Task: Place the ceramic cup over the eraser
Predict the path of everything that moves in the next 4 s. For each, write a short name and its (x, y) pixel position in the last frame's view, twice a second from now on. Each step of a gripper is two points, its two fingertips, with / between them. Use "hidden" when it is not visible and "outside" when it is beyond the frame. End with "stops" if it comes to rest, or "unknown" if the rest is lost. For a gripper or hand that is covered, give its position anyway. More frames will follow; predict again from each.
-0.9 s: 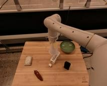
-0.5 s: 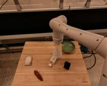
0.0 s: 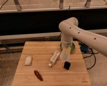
white ceramic cup: (65, 55) (72, 62) (71, 62) (69, 62) (68, 63) (66, 67) (66, 69) stops
robot's right gripper: (65, 52)/(65, 51) (73, 58)/(73, 57) (72, 59)/(72, 58) (70, 58)/(69, 57) (68, 60)/(67, 59) (66, 63)/(66, 63) (65, 67)/(64, 64) (67, 71)/(64, 61) (67, 70)/(64, 59)

